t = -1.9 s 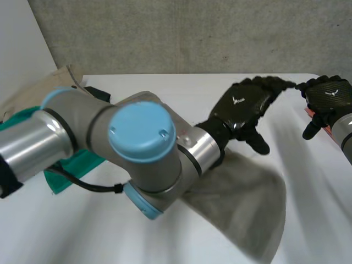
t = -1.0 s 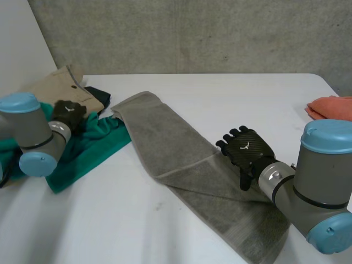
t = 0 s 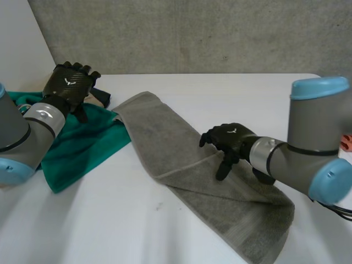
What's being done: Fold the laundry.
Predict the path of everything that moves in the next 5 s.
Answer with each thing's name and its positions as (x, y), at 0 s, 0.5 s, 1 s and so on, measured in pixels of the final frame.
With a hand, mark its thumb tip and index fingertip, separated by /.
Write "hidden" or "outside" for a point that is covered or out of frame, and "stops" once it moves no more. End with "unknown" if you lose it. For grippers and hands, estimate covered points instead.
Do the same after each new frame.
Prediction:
gray towel: (203, 176) (203, 176) (209, 165) (202, 171) (199, 175) (193, 156) (208, 147) (201, 56) (200, 89) (210, 164) (216, 161)
left robot hand: (84, 121)/(99, 75) (91, 129)/(104, 82) (118, 138)/(135, 99) (126, 125)/(136, 94) (124, 121)/(133, 85) (128, 127)/(140, 85) (120, 97)/(127, 74) outside (105, 103)/(109, 88) (93, 210)/(109, 190) (107, 162)/(119, 145)
right robot hand: (219, 178)/(201, 145) (208, 169)/(199, 160) (221, 103)/(212, 96) (224, 147)/(204, 118) (211, 169)/(189, 139) (200, 115)/(181, 93) (255, 93)/(236, 71) outside (282, 110)/(272, 97) (323, 176)/(309, 162) (316, 146)/(305, 133)

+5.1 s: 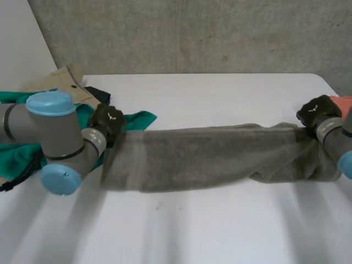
gray towel: (217, 156) (205, 141) (205, 141) (205, 141) (206, 142) (221, 145) (261, 157) (238, 158) (224, 159) (224, 159) (225, 153)
left robot hand: (112, 143)/(122, 128) (118, 130)/(132, 103) (123, 134)/(140, 97) (122, 171)/(140, 130) (122, 176)/(135, 155) (108, 128)/(122, 96) (113, 162)/(123, 131) (145, 148)/(160, 109) (167, 149)/(185, 106) (174, 170)/(193, 135) (159, 155)/(178, 114)
right robot hand: (312, 134)/(301, 122) (300, 112)/(287, 80) (301, 140)/(283, 109) (299, 150)/(286, 128) (305, 145)/(296, 136) (327, 112)/(317, 103) outside outside (260, 156)/(238, 108) (284, 154)/(264, 110) (257, 115)/(249, 103)

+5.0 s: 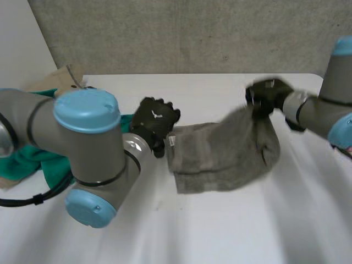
gray towel: (225, 153) (198, 162) (199, 159) (200, 156) (194, 97) (189, 99) (193, 140) (195, 141) (195, 141) (200, 137) (212, 97)
left robot hand: (159, 155)/(178, 114) (119, 113)/(129, 58) (137, 143)/(145, 99) (155, 172)/(161, 140) (145, 100)/(150, 82) (132, 97)/(140, 82) (128, 164)/(139, 138) (125, 163)/(134, 138) (116, 161)/(126, 138) (103, 134)/(111, 120) (92, 54)/(99, 39)
right robot hand: (257, 115)/(249, 103) (181, 173)/(158, 136) (195, 154)/(176, 126) (209, 136)/(193, 116) (238, 71)/(231, 55) (254, 97)/(245, 80) (252, 162)/(239, 146) (255, 170)/(242, 155) (257, 170)/(244, 155) (266, 154)/(253, 138) (300, 78)/(288, 59)

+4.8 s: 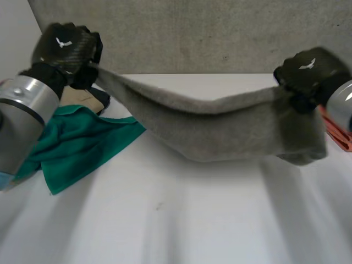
gray towel: (217, 122) (203, 61) (201, 82) (205, 119) (206, 134) (207, 130) (219, 134) (225, 158) (226, 160) (227, 157) (239, 161)
left robot hand: (91, 79)/(97, 61) (94, 18)/(101, 7) (109, 89)/(114, 74) (111, 135)/(117, 118) (111, 150)/(118, 133) (107, 137)/(115, 120) (90, 131)/(96, 115) (95, 155)/(105, 137) (116, 139)/(130, 109) (128, 129)/(144, 88) (126, 135)/(142, 87)
right robot hand: (295, 103)/(281, 86) (308, 40)/(298, 19) (278, 95)/(265, 81) (284, 118)/(261, 93) (281, 133)/(258, 112) (282, 121)/(265, 108) (334, 139)/(323, 126) (351, 155)/(342, 142) (341, 151)/(329, 121) (335, 161)/(323, 131) (339, 169)/(328, 154)

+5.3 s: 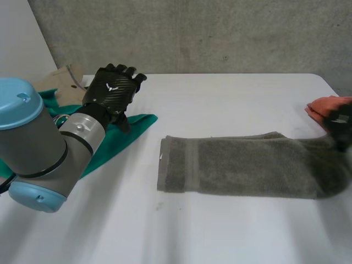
gray towel: (259, 166) (216, 160) (212, 164) (213, 163) (201, 162) (196, 163) (196, 164) (194, 162) (191, 160) (244, 138) (339, 111)
left robot hand: (127, 130)/(144, 78) (141, 147)/(160, 96) (168, 155)/(187, 108) (170, 156)/(181, 111) (137, 137)/(146, 87) (171, 137)/(184, 83) (172, 141)/(187, 88) (184, 138)/(211, 85) (199, 134)/(240, 79) (202, 125)/(242, 65) (206, 110)/(245, 44)
right robot hand: (340, 148)/(326, 129) (221, 192)/(200, 168) (266, 189)/(253, 164) (260, 180)/(245, 158) (208, 159)/(193, 128) (220, 158)/(204, 103) (234, 168)/(217, 118) (224, 180)/(207, 133) (208, 191)/(193, 146) outside outside

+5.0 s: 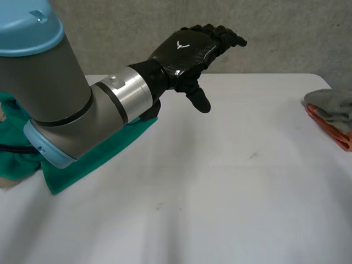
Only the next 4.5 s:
gray towel: (343, 110) (344, 111) (344, 111) (344, 111) (344, 111) (344, 111) (332, 114) stops
green towel: (62, 137) (62, 137) (62, 137) (65, 128) (107, 135) (189, 175) (181, 170) (189, 139) (222, 103) (203, 140)
left robot hand: (206, 109)/(245, 43) (209, 99)/(250, 27) (137, 89)/(167, 25) (43, 89)/(57, 59) (95, 109)/(107, 82) (194, 171)/(207, 122) (155, 153)/(175, 110) (159, 125)/(170, 107) (142, 130)/(154, 109) (127, 146)/(145, 99)
right robot hand: outside outside outside (265, 151)/(242, 102) (272, 163)/(251, 114) (281, 151)/(268, 98) (237, 182)/(221, 140) (240, 128)/(230, 107) (248, 118)/(238, 99) (241, 167)/(228, 147)

